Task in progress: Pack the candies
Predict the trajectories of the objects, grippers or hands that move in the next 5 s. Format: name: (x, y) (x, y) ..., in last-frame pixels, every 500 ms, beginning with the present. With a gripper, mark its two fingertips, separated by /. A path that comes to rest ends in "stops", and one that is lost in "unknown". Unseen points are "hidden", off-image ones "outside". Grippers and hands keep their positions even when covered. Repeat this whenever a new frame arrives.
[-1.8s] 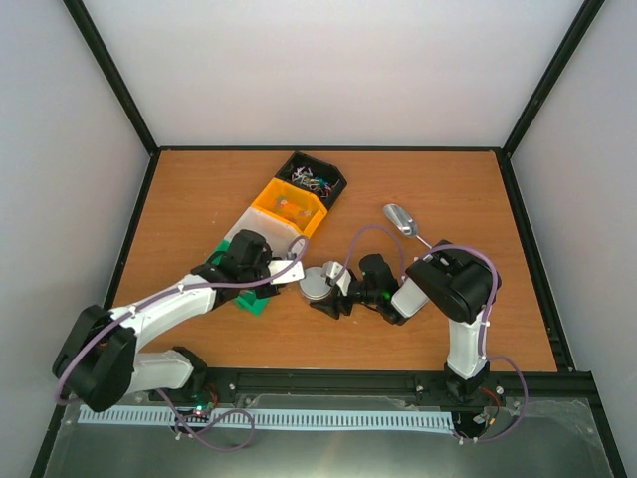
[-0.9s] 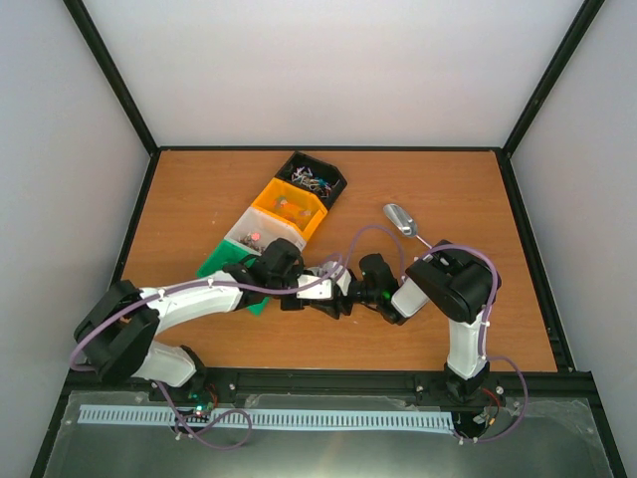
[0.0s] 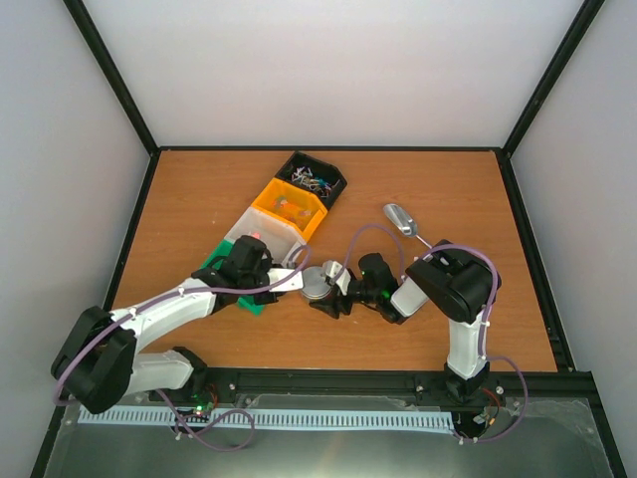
robot's left gripper: (289, 276)/(290, 286) (313, 275)/(314, 293) (318, 280)/(319, 296) (303, 279)/(304, 288) (290, 258)/(297, 286) (308, 268)/(315, 298) (314, 265)/(321, 293) stops

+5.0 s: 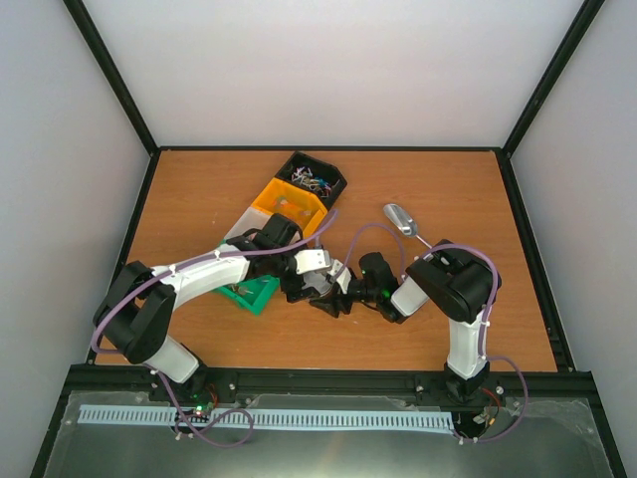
robot's left gripper: (313, 262)/(319, 295) (313, 264)/(319, 295) (315, 269)/(315, 300) (317, 266)/(320, 296) (314, 261)/(320, 290) (314, 261)/(320, 290) (317, 276)/(313, 306) (316, 265)/(318, 294) (315, 259)/(324, 287) (316, 259)/(325, 287) (315, 264)/(318, 294)
robot's right gripper: (310, 303)/(318, 279) (310, 303)/(318, 279) (310, 306)/(316, 280) (314, 305)/(324, 279) (312, 298)/(327, 271) (312, 295)/(322, 276) (315, 309)/(321, 290) (318, 306)/(331, 275) (312, 299)/(329, 271) (315, 294)/(328, 274) (317, 302)/(328, 280)

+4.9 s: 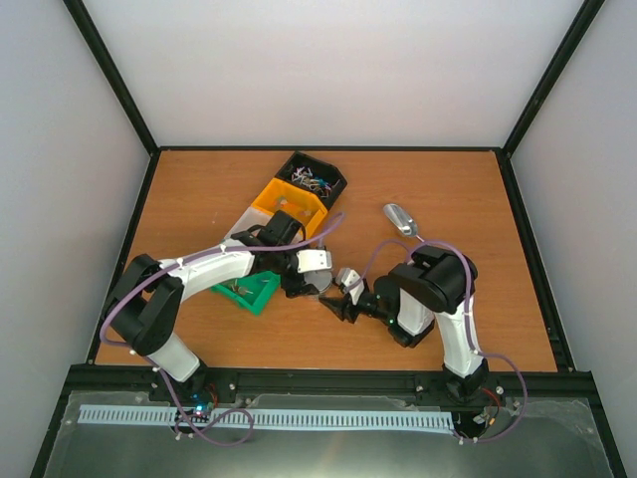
clear jar with silver lid: (317, 281) (323, 279) (324, 279) (319, 294) (317, 293) (317, 288) (316, 291) (318, 286) (316, 287) (316, 292) (322, 284)
robot's left gripper: (315, 264)/(318, 293) (318, 262)/(325, 290) (319, 263)/(325, 291) (319, 280)/(314, 311) (315, 273)/(317, 303) (313, 269)/(319, 298) (315, 284)/(310, 315) (313, 269)/(320, 297) (313, 270)/(318, 299) (314, 278)/(312, 309) (322, 259)/(326, 288)
robot's right gripper: (318, 300)/(328, 282) (308, 298)/(325, 270) (310, 295)/(324, 272) (309, 315)/(317, 288) (309, 313)/(321, 282) (308, 302)/(321, 277) (310, 320)/(317, 292) (310, 310)/(324, 279) (312, 306)/(322, 282) (316, 316)/(324, 290) (329, 299)/(345, 266)

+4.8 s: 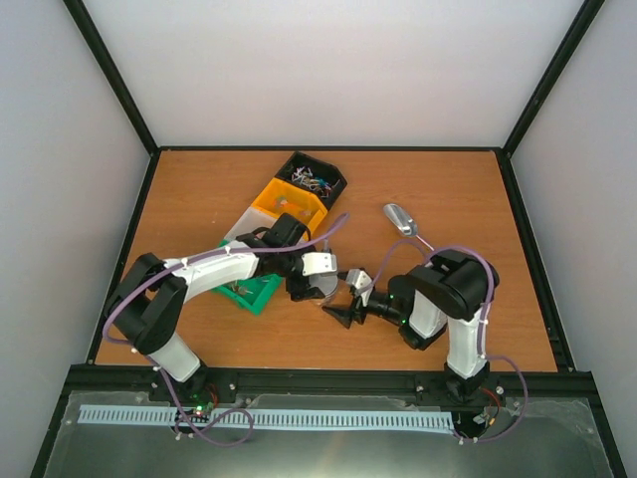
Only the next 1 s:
robot's left gripper: (320, 267)/(323, 296) (322, 255)/(327, 286) (323, 226)/(335, 257)
robot's right gripper: (322, 308)/(335, 276) (337, 289)/(353, 255) (353, 250)/(371, 221)

